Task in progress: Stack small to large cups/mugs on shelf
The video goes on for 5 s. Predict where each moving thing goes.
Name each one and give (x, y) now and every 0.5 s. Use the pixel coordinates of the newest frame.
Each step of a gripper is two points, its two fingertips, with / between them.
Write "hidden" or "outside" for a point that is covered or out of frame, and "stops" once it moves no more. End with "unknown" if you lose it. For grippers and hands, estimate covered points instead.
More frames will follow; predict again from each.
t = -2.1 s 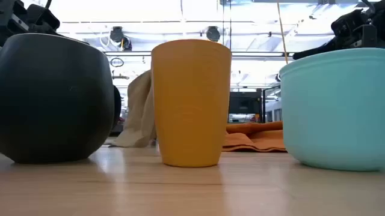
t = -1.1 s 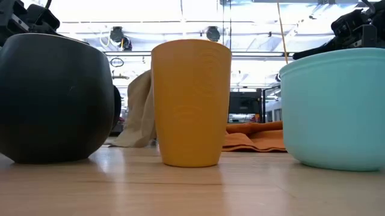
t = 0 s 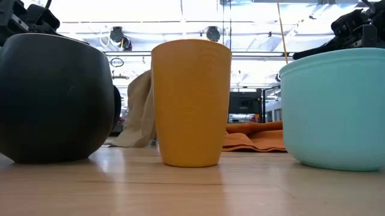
robot's right gripper: (295, 62)/(295, 62) (295, 62)/(295, 62) (295, 62)/(295, 62) (295, 62)/(295, 62) (294, 55)/(294, 55) (294, 51)/(294, 51) (293, 62)/(293, 62) (294, 56)/(294, 56) outside/(299, 9) outside outside

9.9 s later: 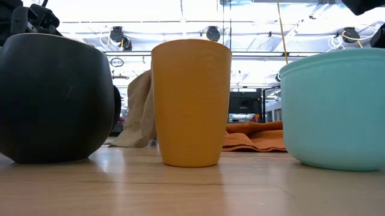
translucent blue cup: hidden hidden hidden hidden (279, 4) (238, 0) hidden hidden hidden hidden hidden
robot's left gripper: (96, 51)/(95, 49) (96, 51)/(95, 49) (96, 51)/(95, 49) (96, 50)/(95, 48) (96, 50)/(95, 47) (95, 36)/(94, 33) (95, 36)/(94, 33) (95, 36)/(94, 33) (95, 36)/(94, 34) (96, 41)/(94, 38) (96, 41)/(94, 38)

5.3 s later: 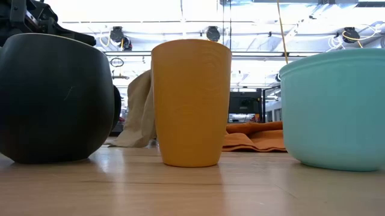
translucent blue cup: hidden (257, 0) (280, 20) (272, 37) (265, 53) (260, 65) (257, 76) (253, 87) (255, 91) (256, 95) (256, 98)
robot's left gripper: (96, 41)/(94, 39) (96, 41)/(94, 39) (96, 42)/(94, 39) (96, 47)/(94, 45) (96, 47)/(94, 45) (96, 47)/(94, 45) (96, 47)/(94, 45) (96, 47)/(94, 45) (96, 48)/(94, 46) stops
robot's right gripper: outside outside (287, 16)/(287, 16) (275, 33)/(275, 33) (271, 50)/(271, 50) (265, 54)/(265, 54) (264, 68)/(264, 68) (260, 77)/(260, 77) (261, 82)/(261, 82) (263, 85)/(263, 85) (263, 88)/(263, 88)

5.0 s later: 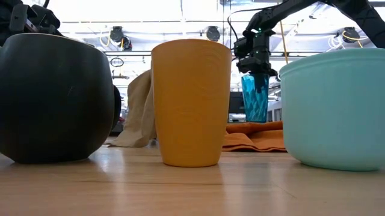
robot's right gripper: (263, 88)/(263, 88) (263, 88)/(264, 88) (262, 87)/(265, 89) (262, 85)/(266, 86) (258, 74)/(262, 75) (258, 44)/(262, 47) outside outside outside outside outside

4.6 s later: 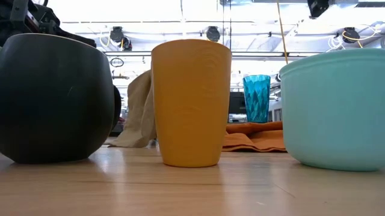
robot's left gripper: (96, 45)/(94, 42) (96, 44)/(94, 41) (91, 27)/(89, 24) outside outside (66, 12)/outside outside outside outside (6, 46)/(1, 11) (0, 31)/outside

